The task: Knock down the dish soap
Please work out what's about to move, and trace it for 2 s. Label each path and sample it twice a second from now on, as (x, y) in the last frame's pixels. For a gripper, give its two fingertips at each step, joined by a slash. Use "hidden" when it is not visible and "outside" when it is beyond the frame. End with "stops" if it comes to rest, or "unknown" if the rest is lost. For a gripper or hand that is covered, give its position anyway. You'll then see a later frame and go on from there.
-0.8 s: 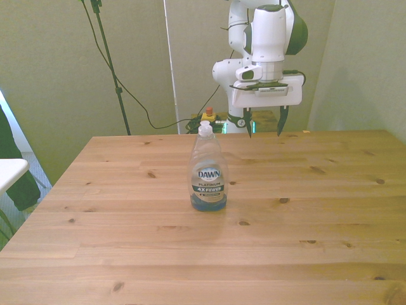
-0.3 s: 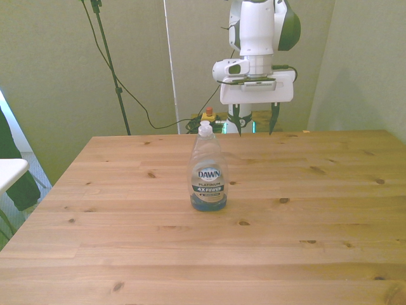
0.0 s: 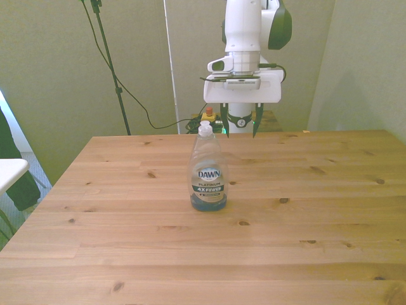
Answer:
clear Dawn dish soap bottle: (208, 171) (208, 171) (208, 178) (207, 198) (203, 255)
robot gripper: (228, 138)/(254, 138) (214, 152)/(228, 152) (209, 162)/(217, 162) (205, 175)/(207, 175) (202, 200)/(204, 200)

